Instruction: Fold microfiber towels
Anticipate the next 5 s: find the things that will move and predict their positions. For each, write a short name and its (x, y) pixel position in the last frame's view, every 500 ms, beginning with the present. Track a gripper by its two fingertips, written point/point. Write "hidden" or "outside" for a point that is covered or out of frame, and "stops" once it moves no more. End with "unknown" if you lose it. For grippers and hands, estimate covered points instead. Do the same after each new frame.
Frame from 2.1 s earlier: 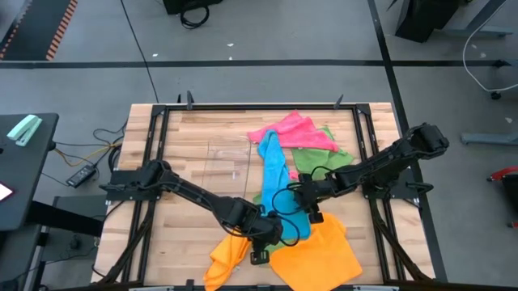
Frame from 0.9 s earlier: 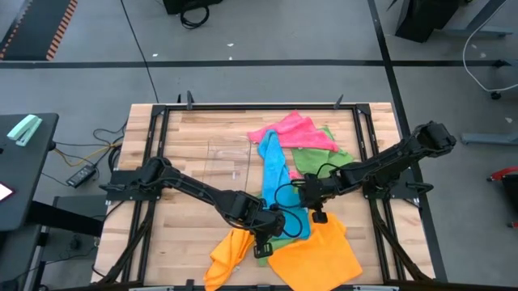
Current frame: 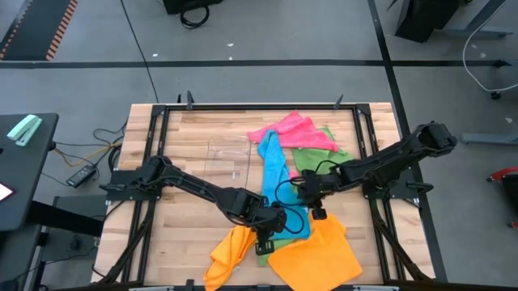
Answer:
robot's left gripper: (272, 232)/(272, 234) (272, 230)/(272, 231) (272, 229)/(272, 230) (272, 227)/(272, 229) (272, 225)/(272, 227) (250, 206)/(251, 210) (261, 205)/(260, 211) (263, 196)/(260, 205) (264, 196)/(262, 204) (265, 199)/(263, 205) (266, 195)/(265, 200)
robot's right gripper: (299, 205)/(298, 199) (300, 206)/(299, 204) (303, 205)/(303, 205) (309, 199)/(309, 199) (306, 196)/(306, 196) (306, 199)/(307, 194) (306, 199)/(307, 193) (304, 197)/(304, 192) stops

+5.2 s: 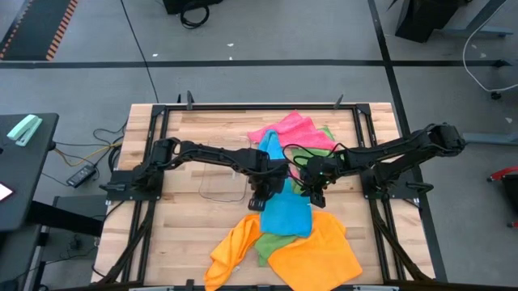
robot's left gripper: (267, 197)/(266, 202) (269, 202)/(269, 205) (268, 201)/(268, 202) (265, 192)/(265, 192) (262, 191)/(262, 192) (261, 188)/(260, 192) (265, 186)/(265, 190) stops
robot's right gripper: (301, 196)/(301, 191) (301, 196)/(301, 191) (301, 196)/(301, 191) (301, 196)/(301, 191) (306, 203)/(306, 198) (308, 204)/(310, 199) (304, 202)/(307, 196) stops

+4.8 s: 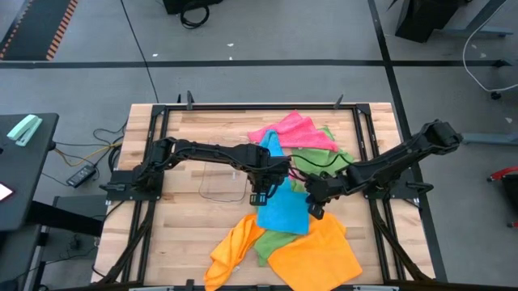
robot's left gripper: (264, 186)/(264, 190) (264, 188)/(263, 192) (263, 193)/(263, 197) (263, 205)/(263, 211) (264, 218)/(262, 229) (271, 224)/(270, 238) (300, 234)/(300, 246) (314, 227)/(317, 237) (315, 224)/(318, 232) stops
robot's right gripper: (306, 201)/(307, 199) (305, 194)/(306, 193) (305, 190)/(305, 188) (307, 192)/(307, 188) (307, 196)/(308, 188) (303, 210)/(302, 201) (311, 210)/(312, 201) (323, 212)/(322, 203) (328, 219)/(325, 208) (331, 212)/(328, 202) (330, 210)/(328, 200)

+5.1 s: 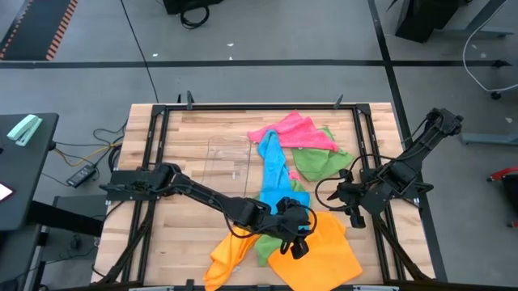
robot's left gripper: (310, 224)/(313, 232) (292, 212)/(296, 228) (271, 214)/(273, 227) (259, 213)/(256, 222) (262, 209)/(261, 216) (250, 206)/(249, 211) (259, 207)/(258, 211) (268, 229)/(268, 238) (270, 223)/(270, 234) stops
robot's right gripper: (329, 210)/(328, 199) (329, 209)/(327, 199) (314, 201)/(315, 191) (297, 194)/(301, 189) (291, 193)/(294, 186) (287, 195)/(290, 187) (288, 205)/(291, 197) (297, 214)/(299, 205) (300, 224)/(301, 208) (301, 238)/(300, 220) (289, 233)/(290, 216)

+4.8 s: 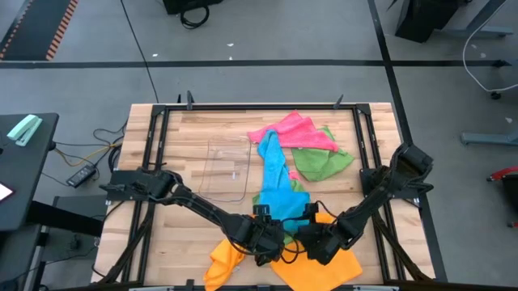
robot's left gripper: (272, 224)/(272, 236) (263, 222)/(264, 233) (262, 222)/(263, 233) (261, 224)/(263, 234) (265, 227)/(266, 238) (274, 224)/(279, 239) (282, 215)/(290, 232) (283, 206)/(288, 223) (281, 210)/(285, 226) (277, 211)/(278, 221) (277, 217)/(277, 218)
robot's right gripper: (295, 236)/(294, 219) (290, 225)/(292, 210) (292, 221)/(294, 210) (294, 218)/(295, 216) (298, 223)/(298, 222) (300, 220)/(300, 220) (299, 215)/(299, 215) (299, 220)/(299, 219) (298, 221)/(298, 220) (300, 224)/(300, 224) (304, 229)/(304, 228)

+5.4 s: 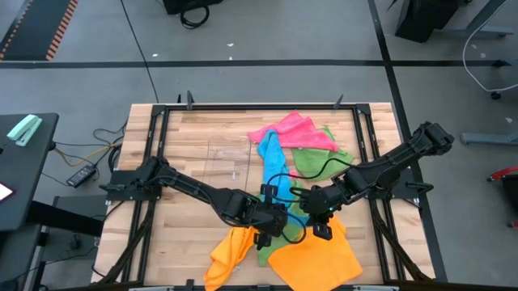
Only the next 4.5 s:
flat blue microfiber towel: (289, 210) (293, 207) (294, 204) (296, 215) (297, 229) (297, 236) (297, 242) (298, 247) (300, 250) (302, 253)
robot's left gripper: (279, 215)/(279, 215) (279, 207)/(279, 208) (281, 205)/(281, 206) (283, 220)/(283, 221) (284, 238)/(284, 239) (286, 242)/(285, 243) (285, 252)/(284, 253) (283, 257)/(282, 259) (285, 262)/(285, 264) (284, 266)/(284, 268)
robot's right gripper: (309, 226)/(309, 225) (312, 216)/(312, 215) (315, 202)/(315, 200) (317, 214)/(317, 213) (318, 229)/(318, 228) (320, 235)/(320, 233) (317, 247)/(317, 246) (319, 255)/(318, 252) (327, 268)/(323, 255) (340, 272)/(337, 259)

